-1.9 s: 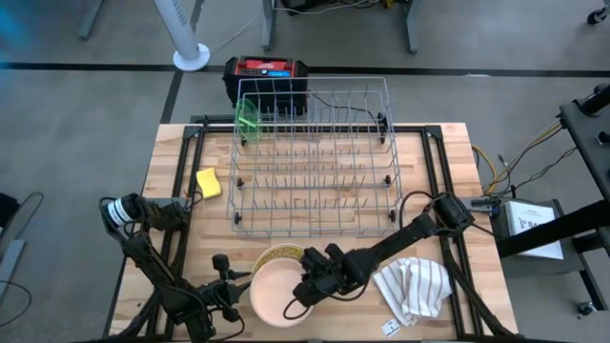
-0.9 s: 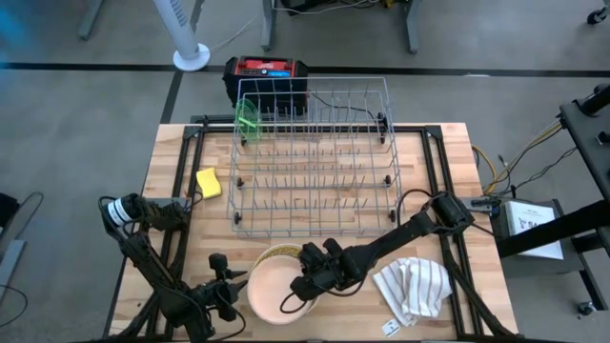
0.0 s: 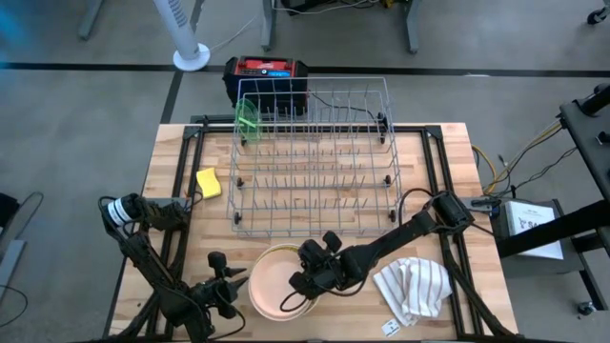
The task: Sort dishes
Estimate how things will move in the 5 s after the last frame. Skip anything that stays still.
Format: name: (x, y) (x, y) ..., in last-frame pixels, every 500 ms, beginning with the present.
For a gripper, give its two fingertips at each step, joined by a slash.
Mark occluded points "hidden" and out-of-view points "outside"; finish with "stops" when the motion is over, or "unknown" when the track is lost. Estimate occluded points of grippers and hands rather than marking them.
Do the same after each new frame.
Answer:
robot's right gripper: (299, 254)/(299, 254) (300, 253)/(300, 253) (302, 255)/(302, 255) (304, 265)/(304, 265) (305, 270)/(305, 269) (307, 270)/(310, 266) (307, 270)/(310, 266) (306, 271)/(312, 266) (308, 268)/(310, 266) (309, 263)/(309, 263) (304, 260)/(304, 260)

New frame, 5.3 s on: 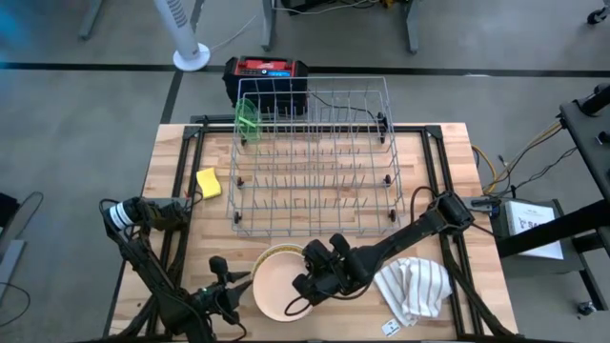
robot's left gripper: (250, 273)/(252, 280) (245, 273)/(246, 280) (241, 278)/(244, 286) (243, 277)/(247, 285) (248, 268)/(251, 274) (244, 286)/(245, 295) (249, 271)/(250, 277) (253, 272)/(253, 277) (257, 269)/(257, 275) (252, 270)/(252, 276) (254, 274)/(255, 280)

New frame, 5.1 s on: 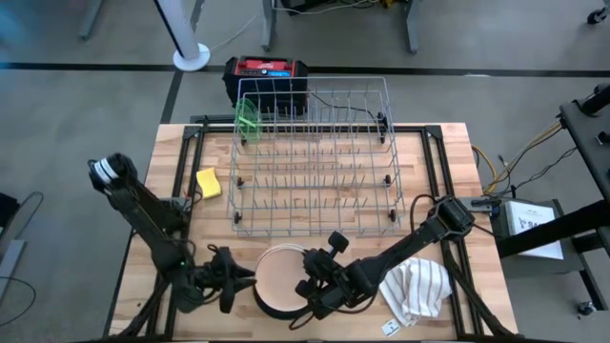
pink plate: (286, 280) (285, 281) (283, 281) (282, 282) (281, 284) (279, 286) (278, 286) (278, 286) (275, 286) (275, 283) (275, 279)
robot's left gripper: (256, 275)/(257, 281) (257, 271)/(259, 278) (258, 269)/(260, 276) (258, 266)/(259, 267) (258, 266)/(258, 266) (258, 266)/(258, 266) (259, 263)/(259, 263) (259, 263)/(259, 263) (259, 258)/(259, 258) (261, 258)/(261, 258) (258, 249)/(259, 249)
robot's right gripper: (303, 250)/(303, 250) (303, 252)/(303, 252) (303, 252)/(303, 252) (303, 255)/(303, 255) (302, 261)/(304, 258) (301, 265)/(306, 258) (301, 269)/(308, 260) (303, 270)/(311, 260) (308, 270)/(316, 257) (305, 275)/(316, 259) (303, 279)/(315, 261)

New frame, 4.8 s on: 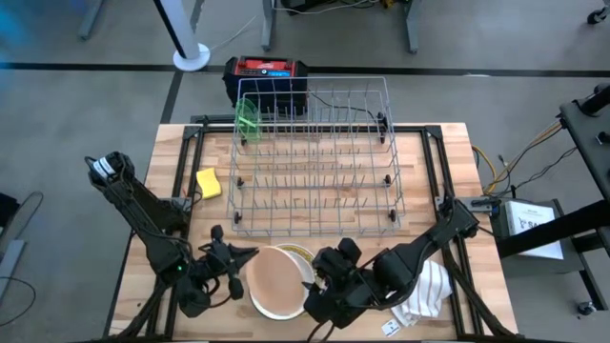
pink plate: (275, 281) (275, 277) (276, 274) (277, 271) (284, 256) (300, 214) (316, 171) (331, 144) (348, 120) (368, 101) (372, 97)
robot's left gripper: (259, 250)/(259, 250) (258, 246)/(258, 246) (258, 245)/(258, 245) (257, 243)/(259, 247) (253, 241)/(258, 256) (243, 254)/(245, 271) (244, 253)/(247, 269) (242, 248)/(244, 263) (240, 244)/(243, 259) (238, 242)/(240, 256) (237, 238)/(239, 253)
robot's right gripper: (304, 281)/(315, 263) (294, 279)/(306, 261) (286, 276)/(293, 264) (292, 268)/(293, 265) (297, 267)/(299, 264) (327, 227)/(329, 225) (341, 170)/(343, 169) (346, 139)/(348, 138) (358, 118)/(360, 117) (379, 94)/(381, 94) (384, 98)/(386, 97)

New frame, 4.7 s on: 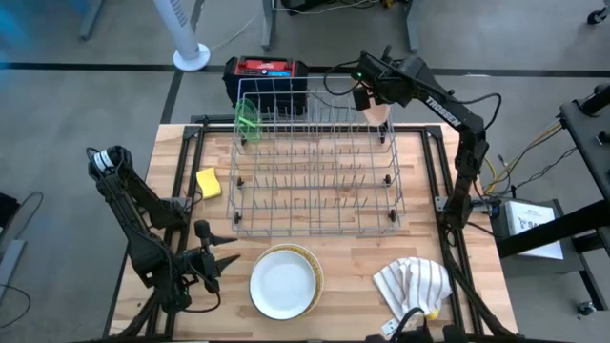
pink plate: (376, 96) (370, 97) (364, 97) (363, 93) (362, 90) (361, 86) (331, 82) (328, 81) (329, 82) (337, 93) (346, 103)
robot's left gripper: (238, 240)/(240, 255) (237, 238)/(239, 252) (237, 237)/(240, 252) (237, 237)/(240, 251) (237, 237)/(240, 251) (239, 230)/(243, 244) (245, 202)/(252, 215) (239, 187)/(249, 199) (232, 172)/(243, 183) (230, 164)/(242, 174) (230, 165)/(242, 175)
robot's right gripper: (384, 93)/(386, 93) (380, 95)/(382, 94) (374, 96)/(376, 95) (371, 99)/(373, 98) (380, 87)/(383, 86) (373, 80)/(375, 79) (340, 72)/(341, 70) (340, 70)/(341, 68) (341, 74)/(342, 72) (348, 87)/(348, 85) (356, 91)/(356, 89)

